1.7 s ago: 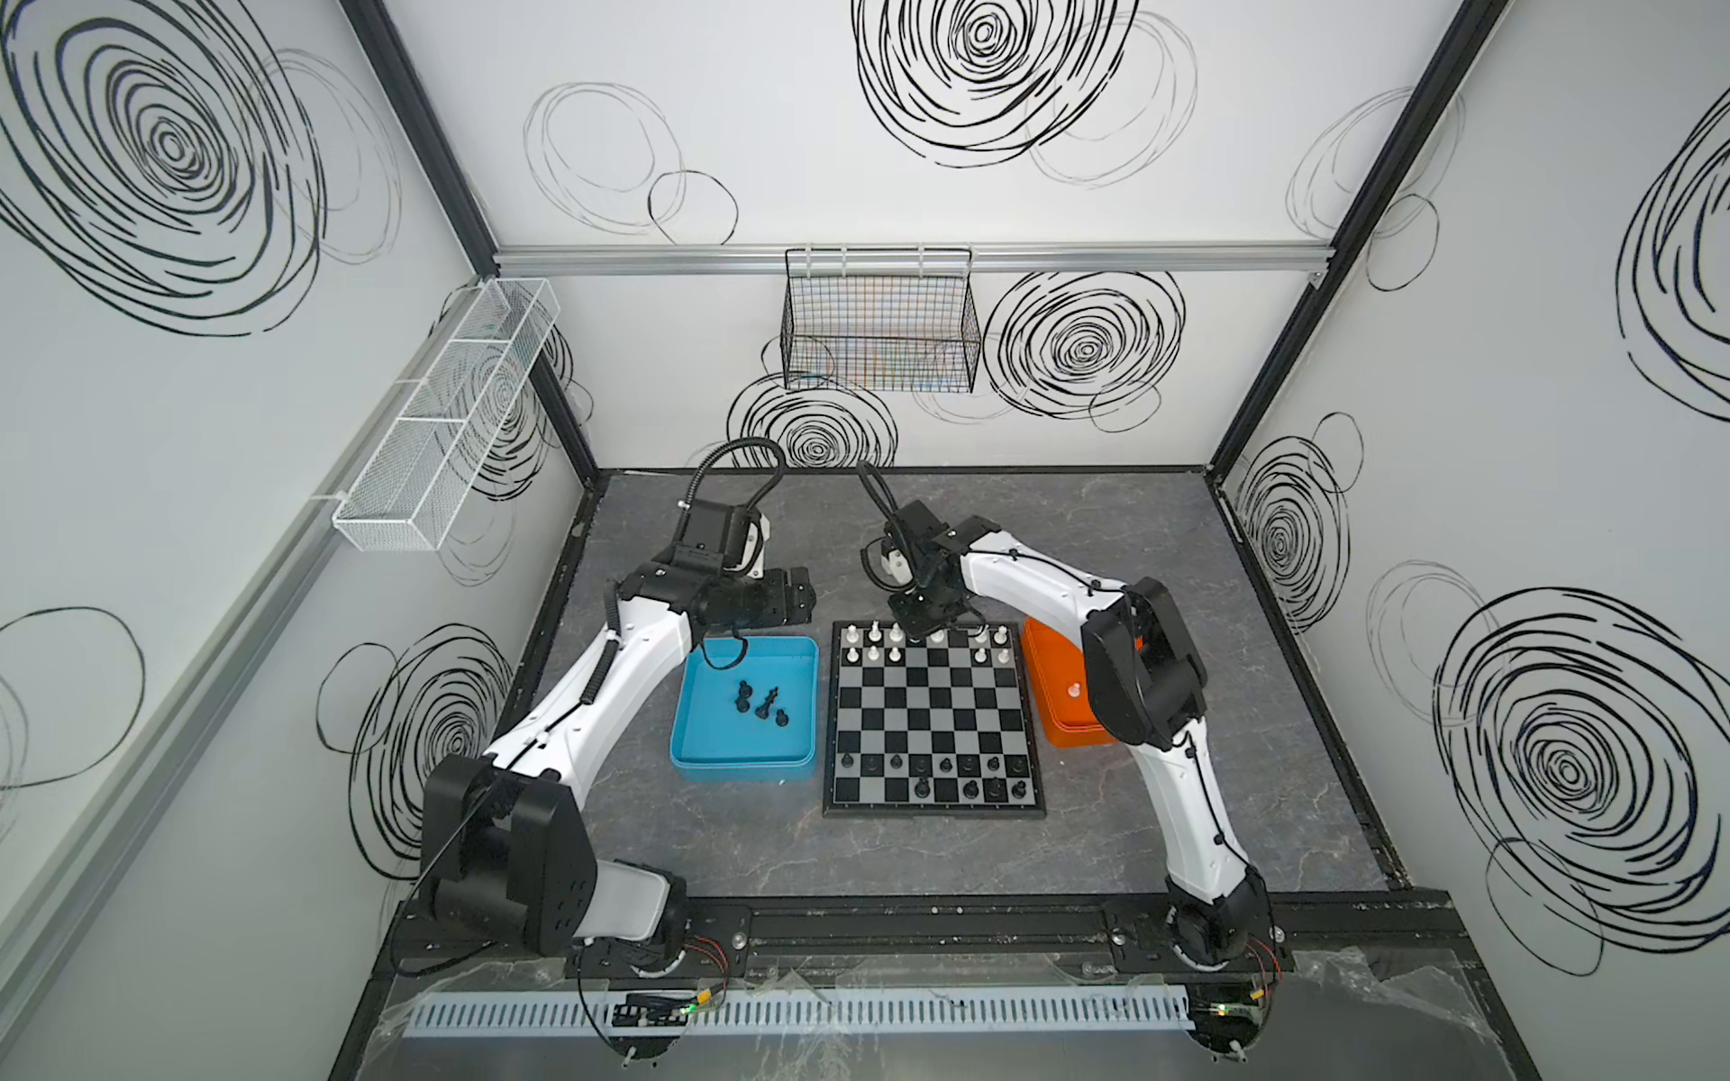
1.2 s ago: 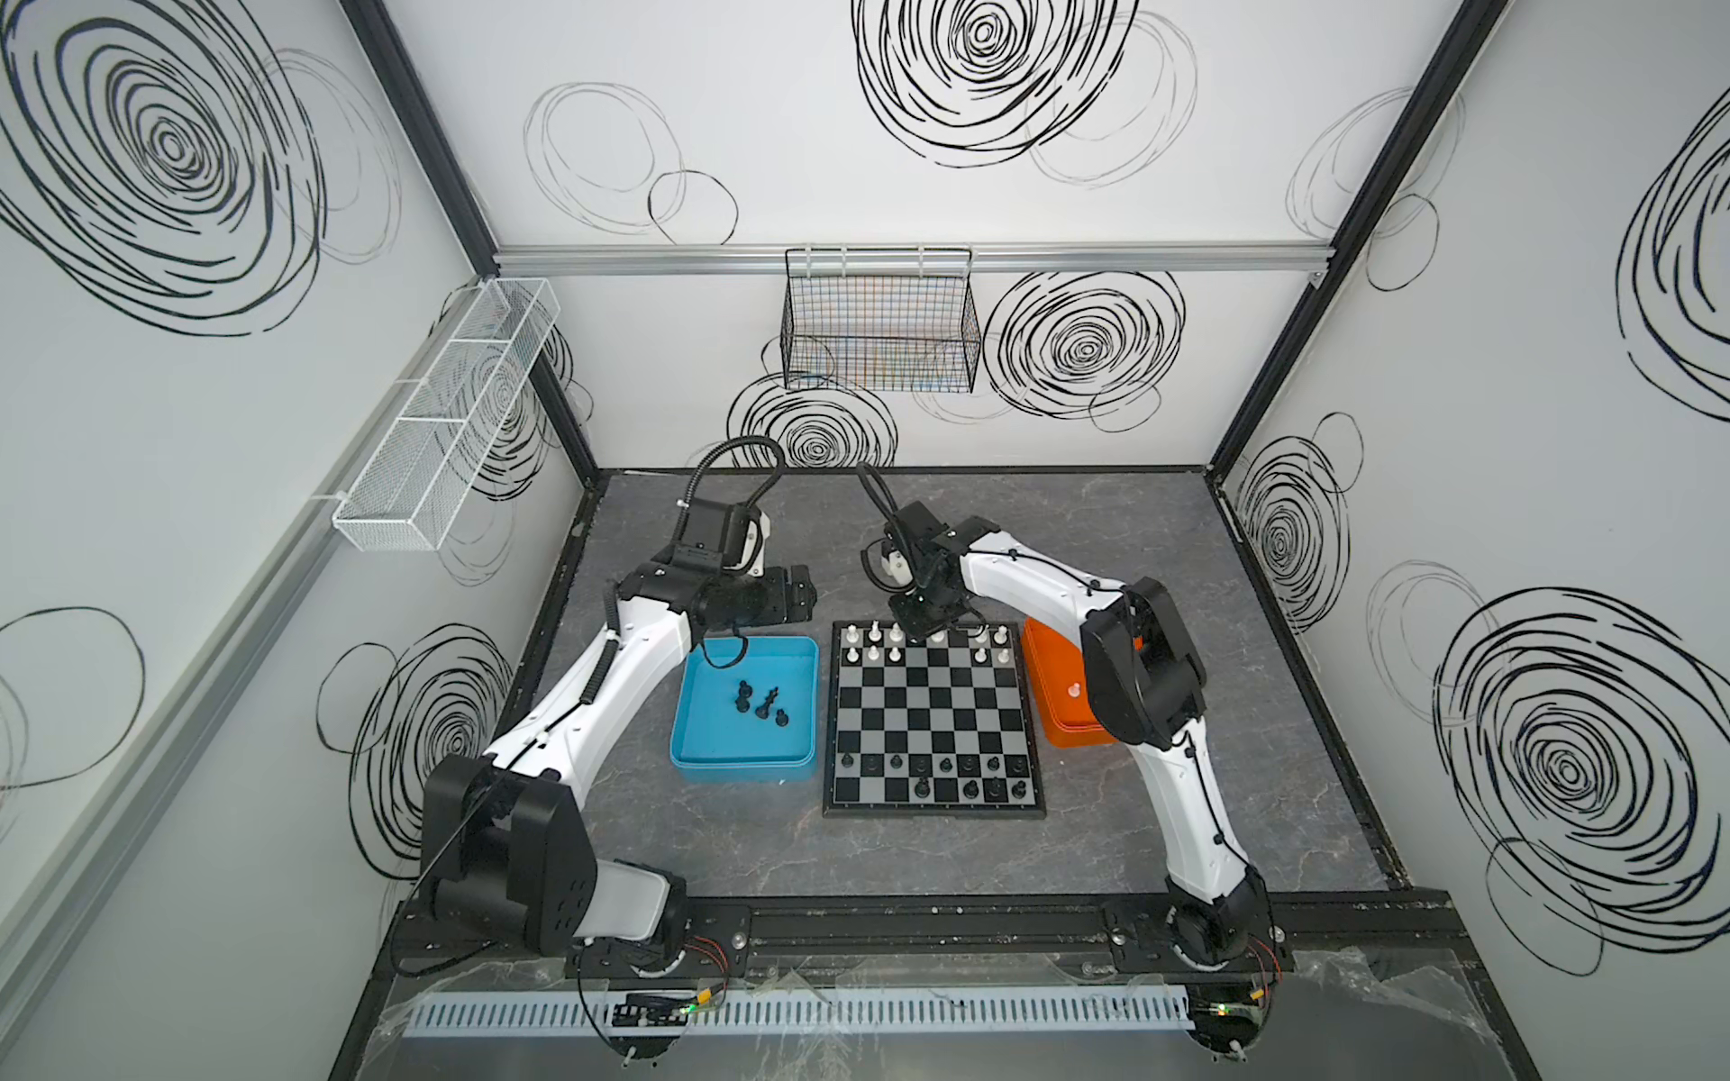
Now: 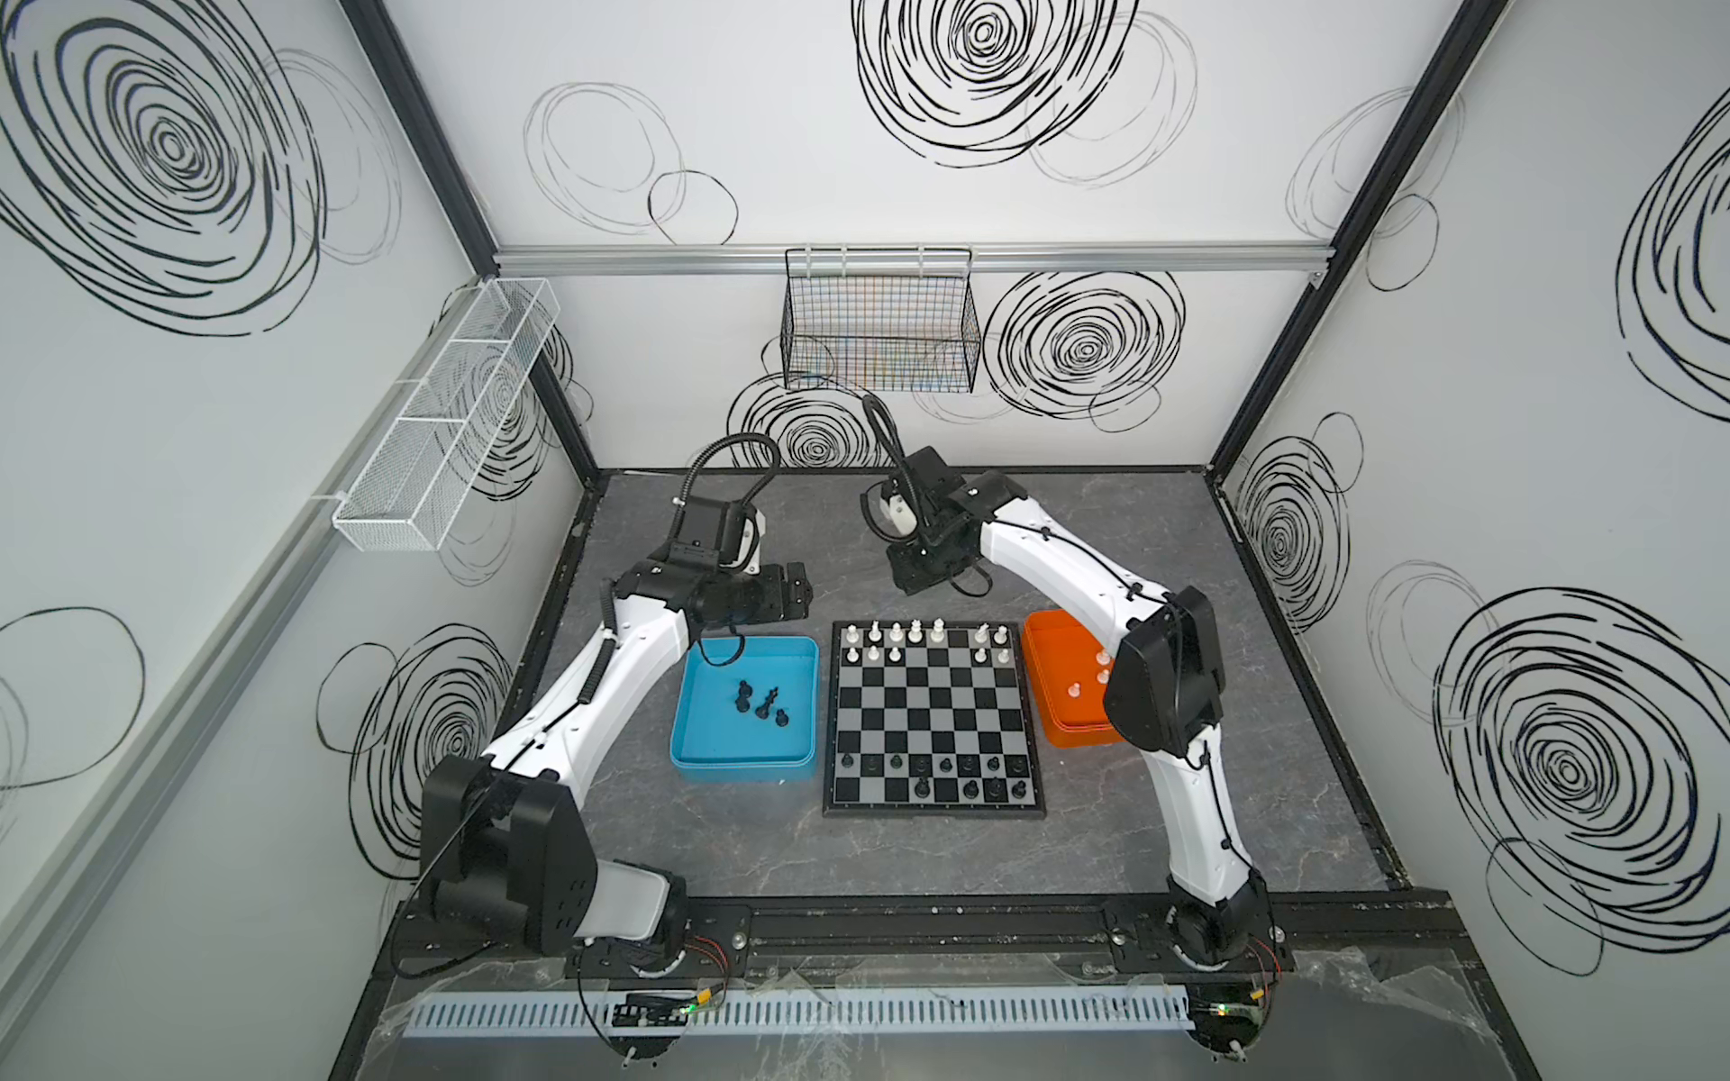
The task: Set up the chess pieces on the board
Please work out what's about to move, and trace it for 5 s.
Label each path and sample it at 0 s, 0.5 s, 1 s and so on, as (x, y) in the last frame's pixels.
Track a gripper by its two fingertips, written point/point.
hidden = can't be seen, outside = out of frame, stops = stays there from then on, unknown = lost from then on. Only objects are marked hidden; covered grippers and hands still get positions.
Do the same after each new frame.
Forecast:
robot's left gripper: (751, 597)/(811, 589) (747, 572)/(811, 571) (852, 600)/(911, 619) (857, 604)/(916, 625) (856, 604)/(915, 625) (856, 604)/(915, 624) (856, 604)/(915, 624) (856, 604)/(915, 625) (852, 601)/(911, 619) (785, 575)/(846, 578) (771, 586)/(831, 585)
robot's right gripper: (900, 580)/(924, 570) (1031, 546)/(1095, 545) (1080, 626)/(1138, 633) (1088, 641)/(1126, 647) (1089, 645)/(1115, 649) (1091, 648)/(1111, 651) (1094, 650)/(1108, 652) (1100, 651)/(1107, 652) (1103, 614)/(1110, 615) (974, 569)/(980, 567) (951, 610)/(956, 609)

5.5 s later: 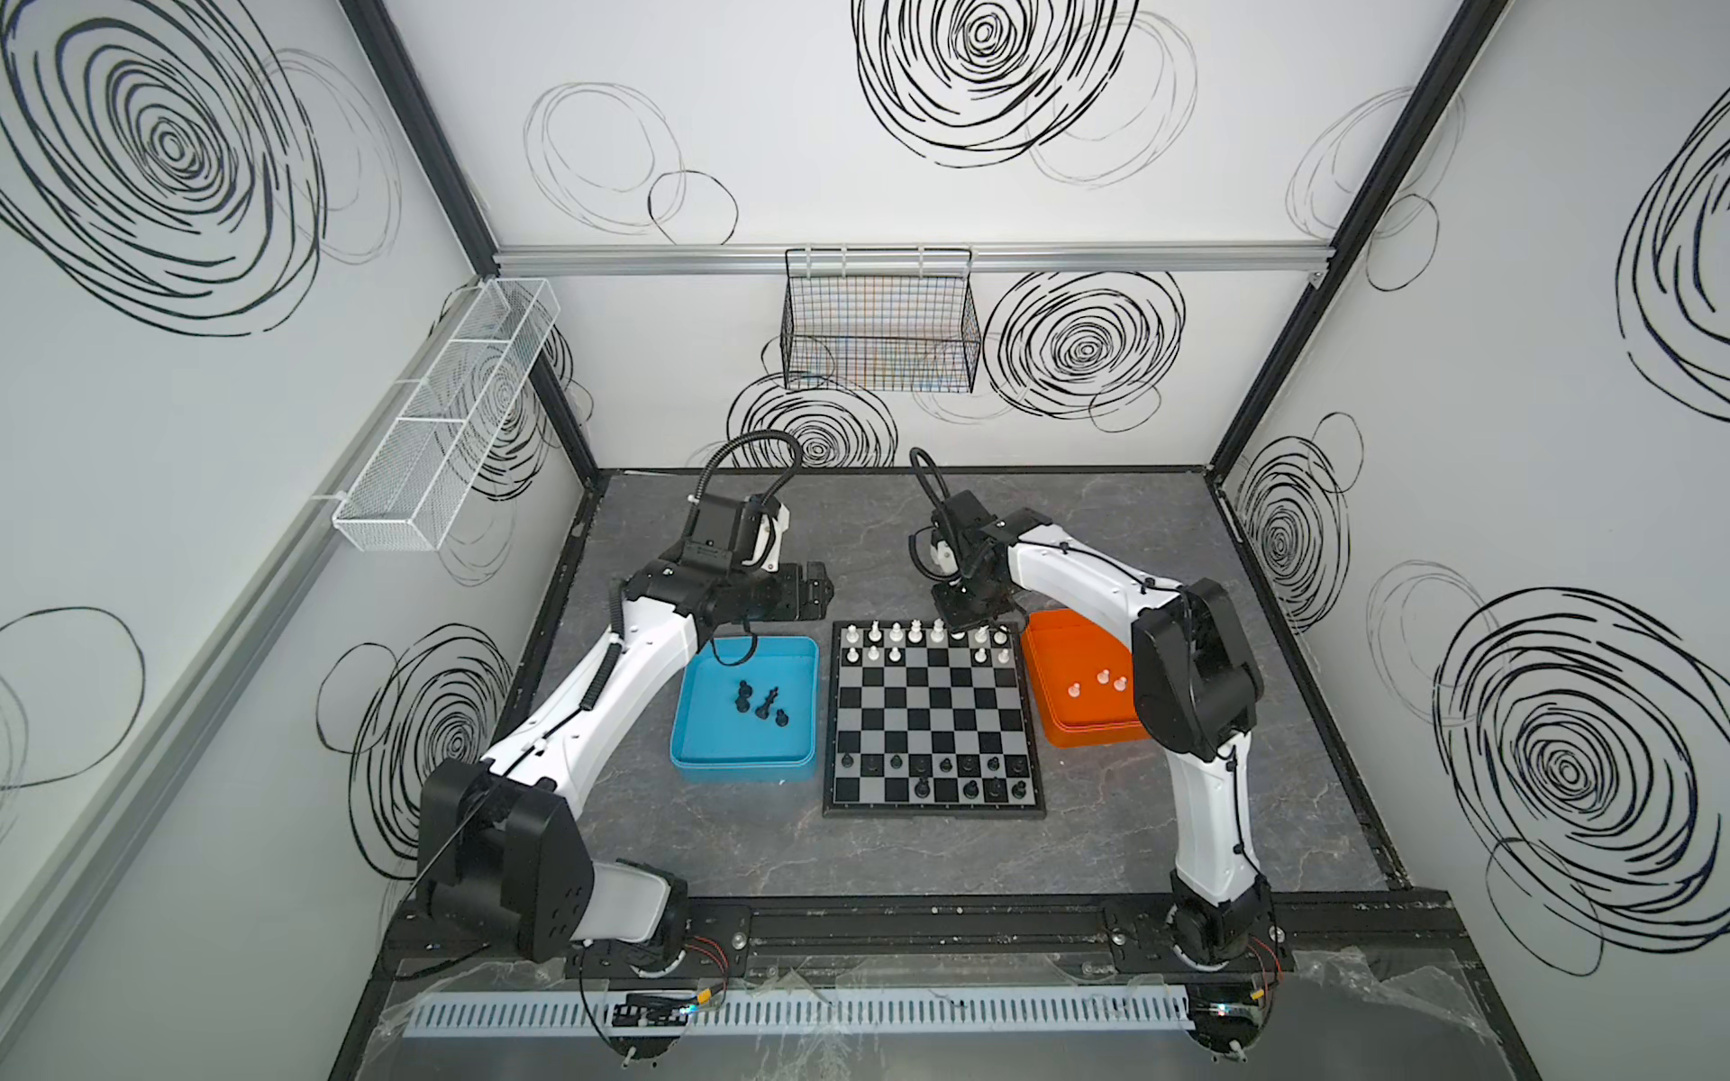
robot's left gripper: (774, 588)/(833, 587) (775, 588)/(834, 586) (776, 590)/(835, 588) (778, 591)/(836, 588) (779, 591)/(837, 588) (778, 592)/(837, 588) (758, 574)/(818, 568) (714, 644)/(778, 633) (729, 665)/(769, 658) (740, 669)/(765, 665) (743, 676)/(760, 673)
robot's right gripper: (953, 626)/(959, 624) (953, 633)/(959, 631) (953, 633)/(960, 631) (953, 632)/(961, 630) (949, 630)/(964, 625) (949, 618)/(964, 614) (995, 566)/(1033, 561) (1023, 577)/(1085, 578) stops

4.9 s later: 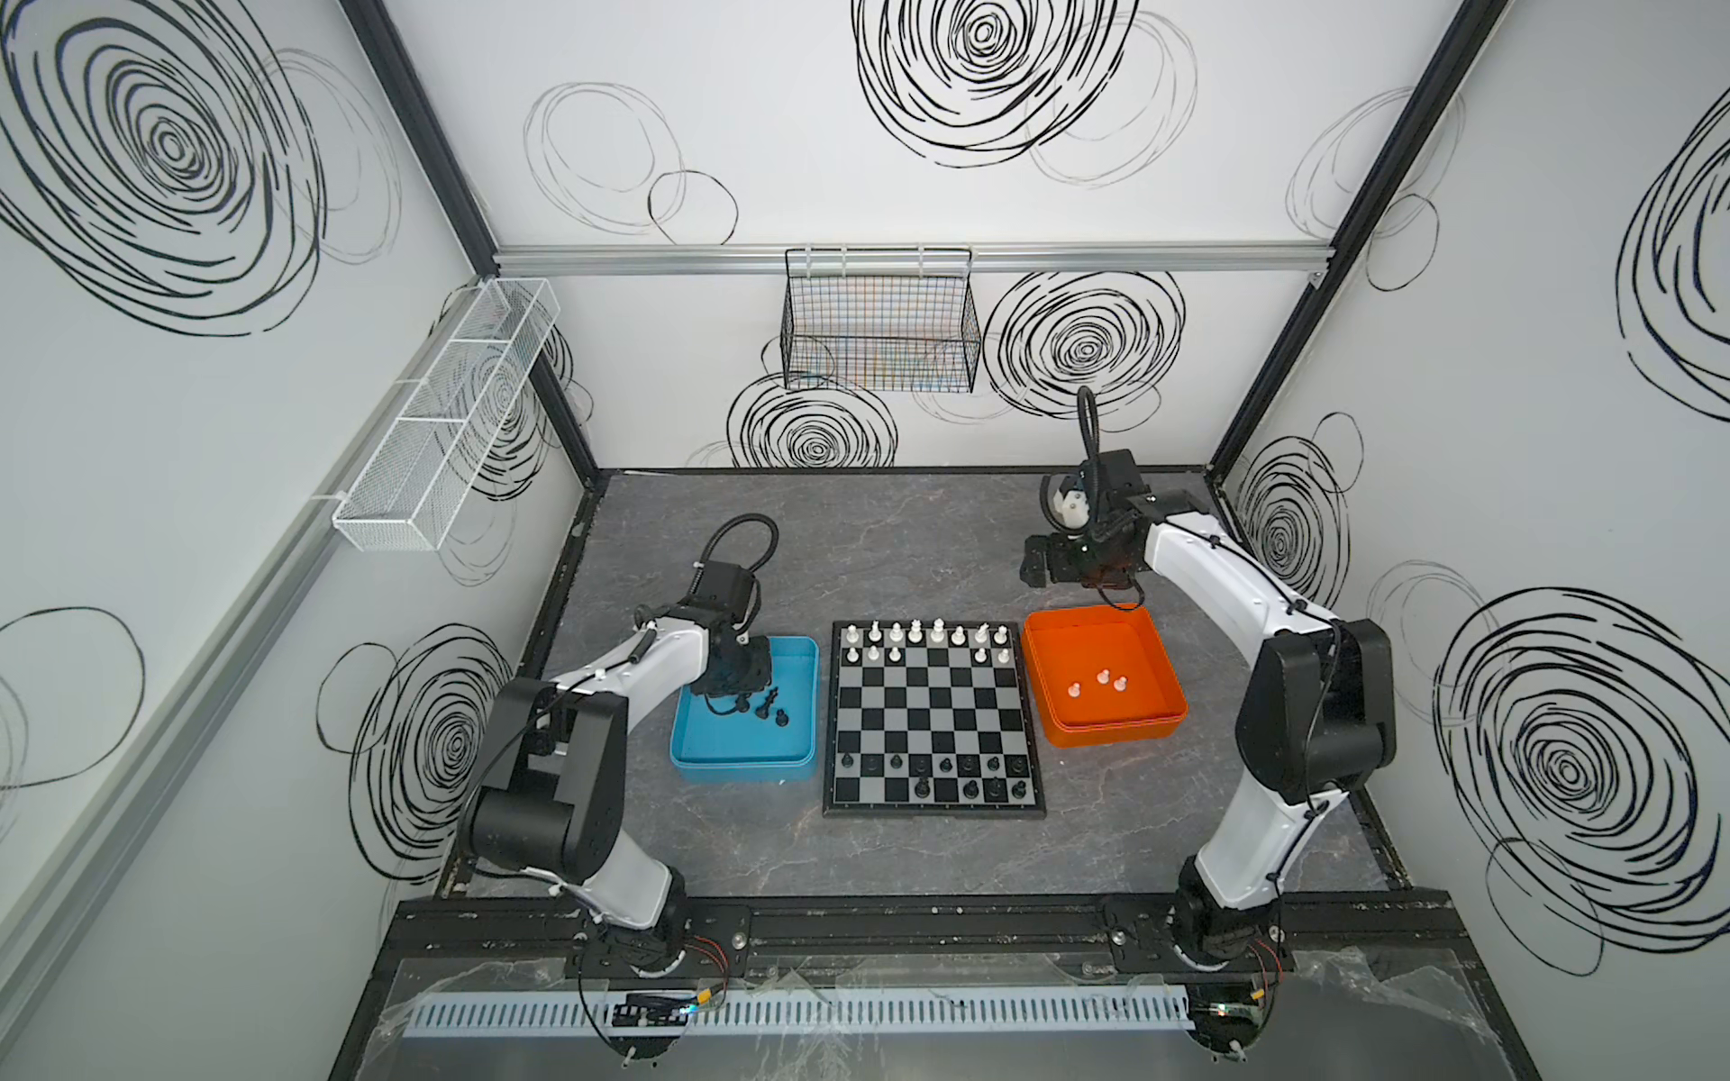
robot's left gripper: (742, 676)/(761, 672) (743, 683)/(756, 681) (746, 682)/(753, 681) (747, 675)/(753, 674) (782, 629)/(788, 629) (872, 712)/(878, 715) (912, 761)/(917, 765) (912, 772)/(917, 776) stops

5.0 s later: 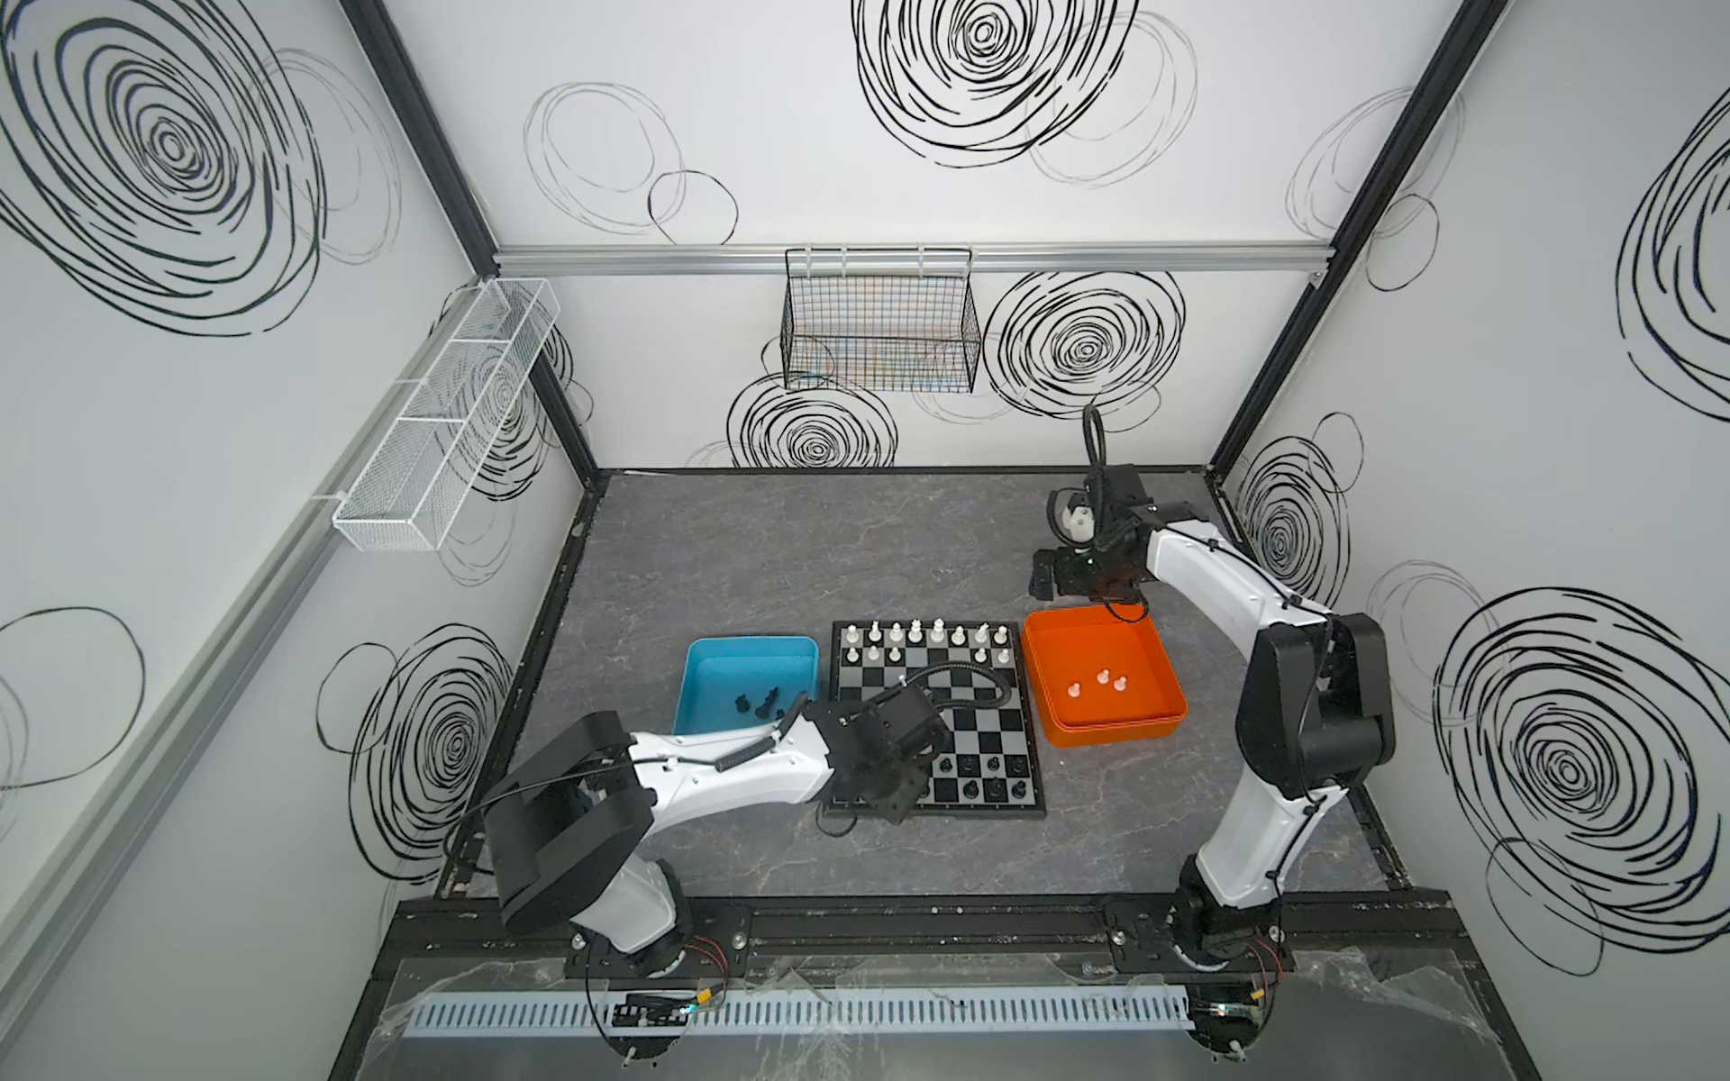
robot's left gripper: (907, 780)/(915, 786) (904, 779)/(916, 788) (907, 774)/(920, 784) (904, 752)/(920, 763) (843, 680)/(881, 695) (729, 651)/(793, 651) (711, 685)/(769, 679) (709, 696)/(761, 691) (715, 699)/(757, 697) (725, 703)/(755, 703) (735, 707)/(761, 708)
robot's right gripper: (1032, 590)/(1092, 594) (1033, 592)/(1094, 596) (1034, 592)/(1094, 596) (1033, 590)/(1093, 594) (987, 570)/(1046, 564) (935, 579)/(988, 564) (933, 564)/(990, 555) (971, 461)/(1029, 477) (978, 462)/(1031, 485) (988, 466)/(1037, 493) (996, 462)/(1043, 490)

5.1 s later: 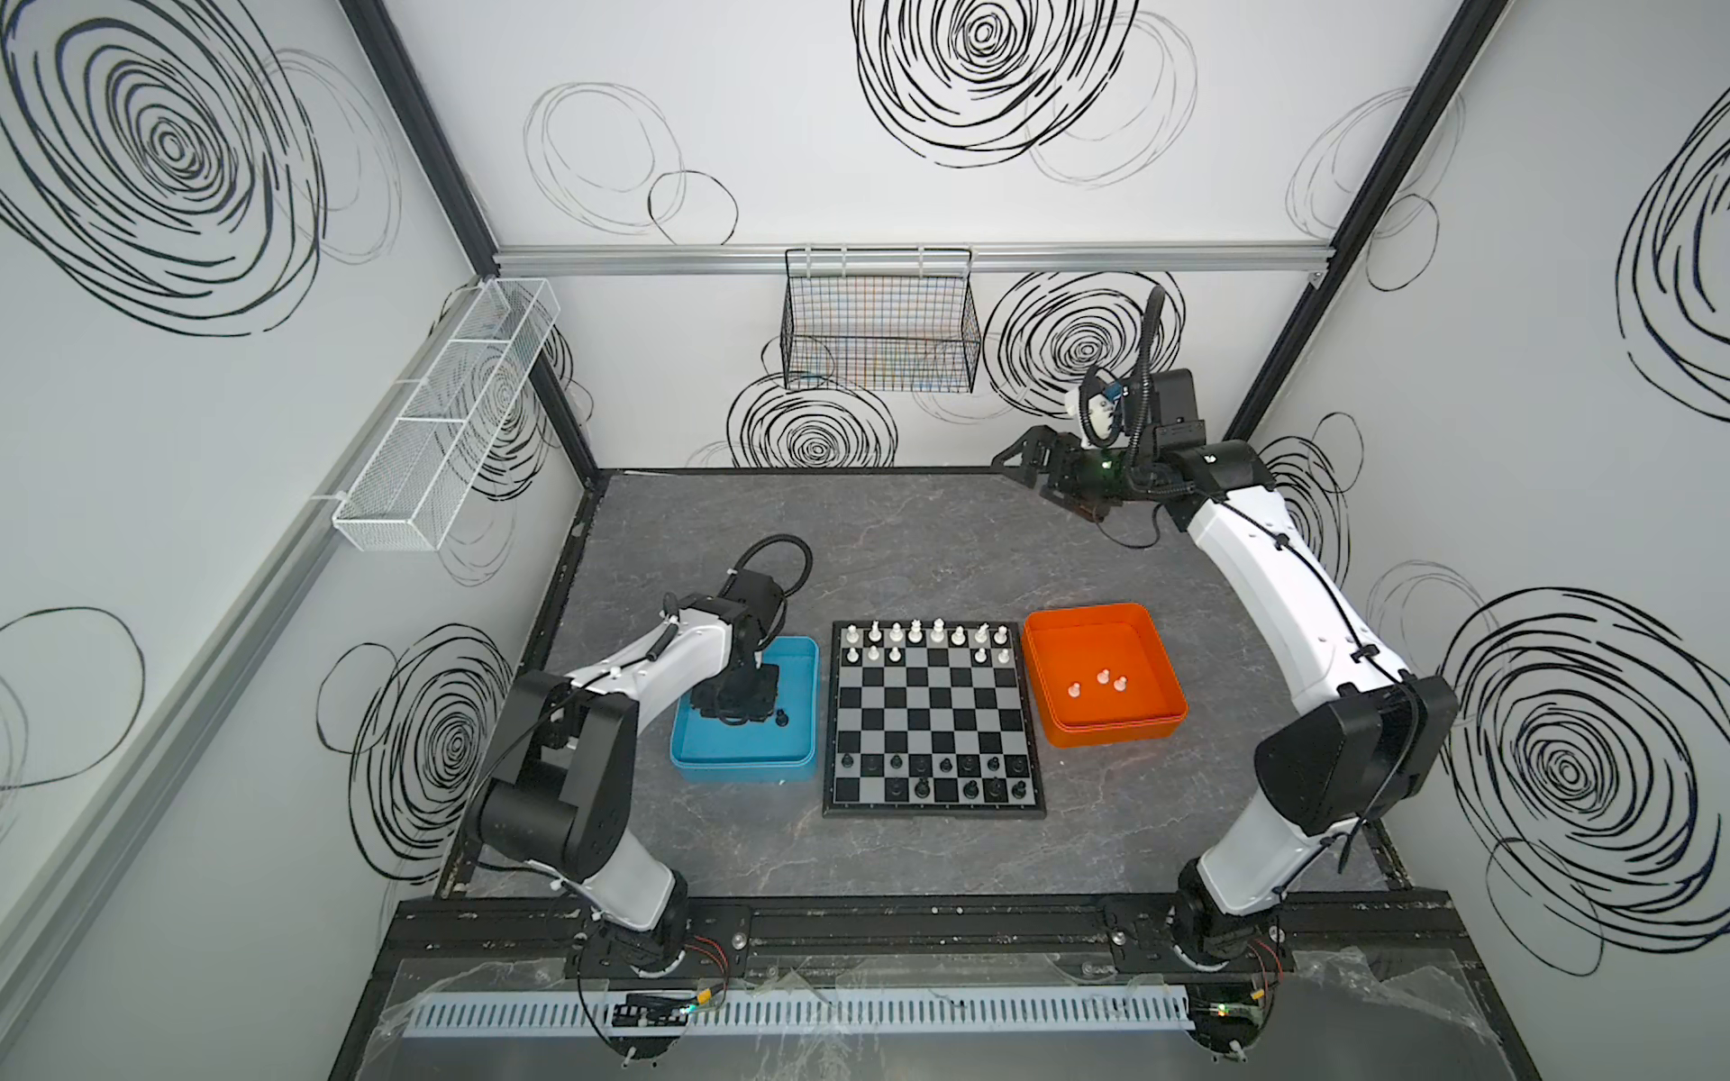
robot's left gripper: (736, 709)/(761, 711) (738, 715)/(760, 716) (747, 716)/(757, 716) (751, 715)/(751, 715) (755, 706)/(755, 706) (733, 684)/(758, 683) (738, 694)/(755, 694) (742, 697)/(754, 696) (747, 698)/(750, 698) (762, 679)/(766, 679) (827, 717)/(831, 718)
robot's right gripper: (996, 462)/(1042, 491) (998, 462)/(1043, 491) (997, 471)/(1042, 500) (1006, 543)/(1056, 567) (1018, 570)/(1071, 589) (1025, 573)/(1079, 592) (1025, 574)/(1079, 592) (1025, 583)/(1079, 602) stops

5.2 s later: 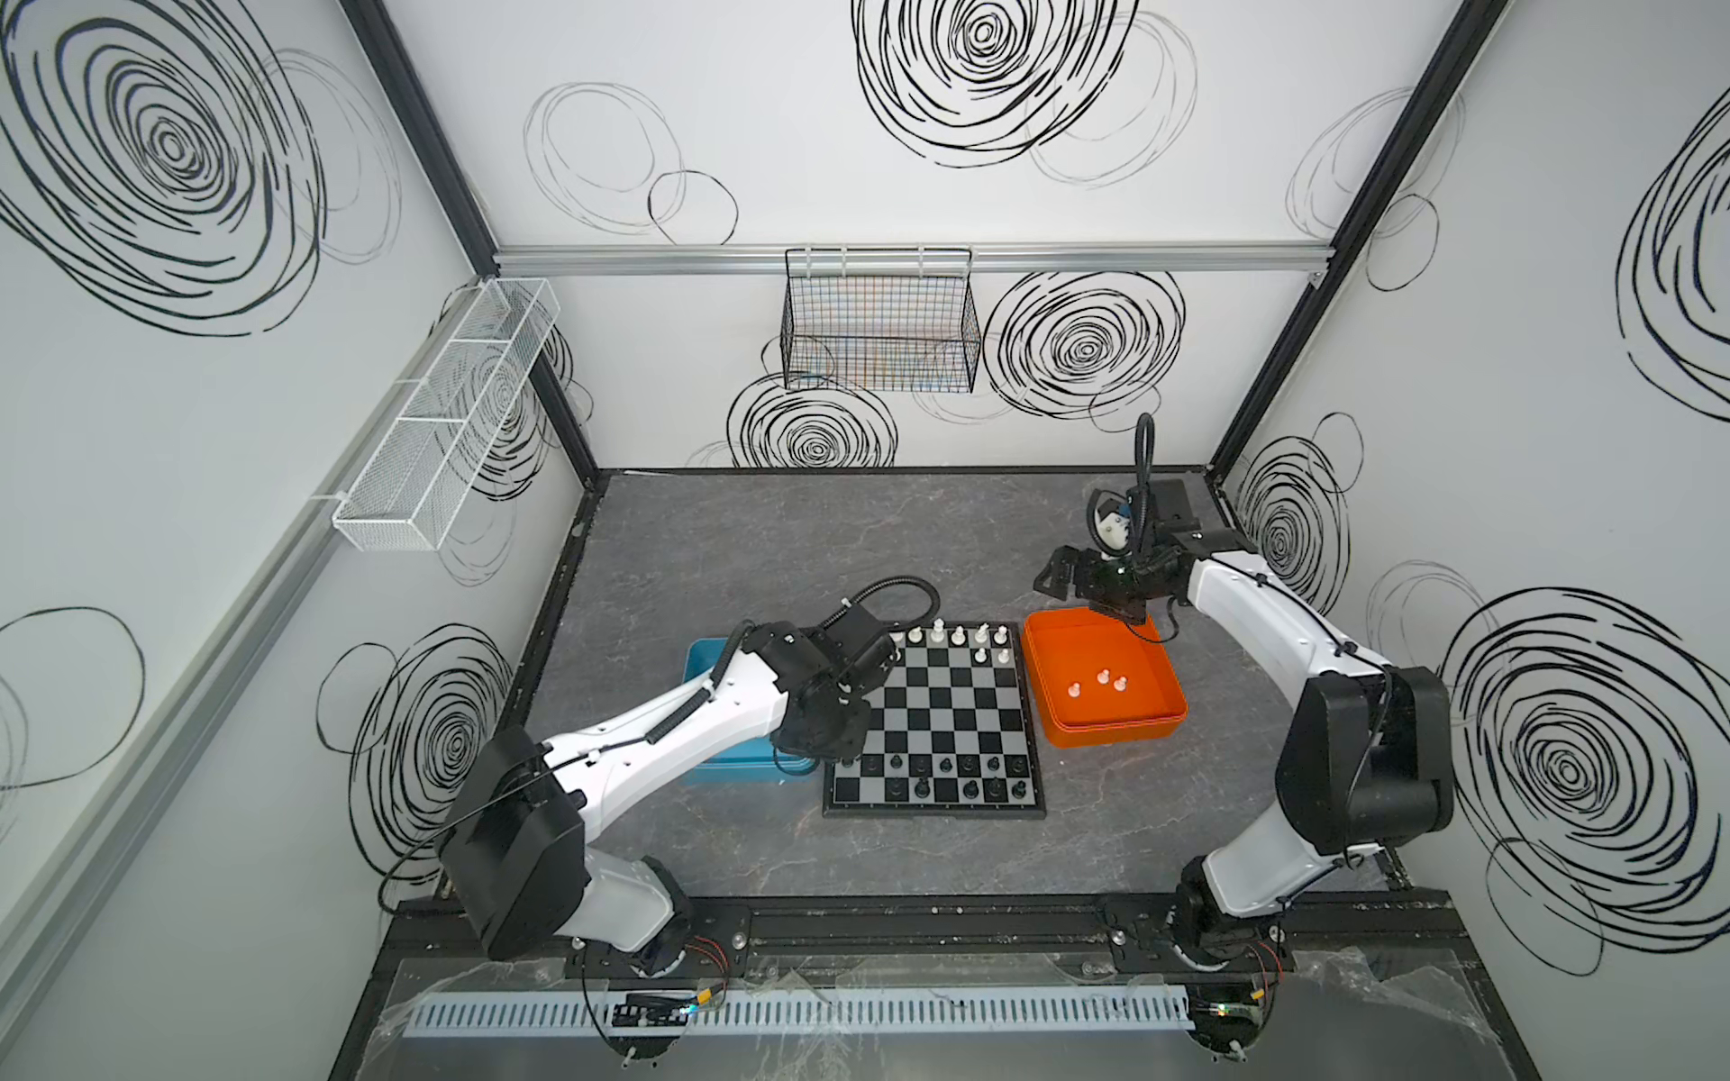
robot's left gripper: (842, 746)/(846, 746) (878, 793)/(882, 794) (885, 793)/(889, 794) (885, 788)/(889, 788) (884, 785)/(888, 786) (881, 785)/(891, 787) (884, 782)/(901, 786) (882, 786)/(900, 789) (878, 782)/(899, 787) (864, 728)/(903, 734) (788, 650)/(847, 649)
robot's right gripper: (1036, 585)/(1090, 605) (1038, 586)/(1090, 605) (1038, 589)/(1090, 608) (1040, 589)/(1092, 609) (1040, 589)/(1092, 609) (1040, 589)/(1092, 609) (1040, 589)/(1092, 609) (1040, 589)/(1092, 609) (1041, 589)/(1093, 608) (1064, 588)/(1118, 606) (1078, 585)/(1134, 605)

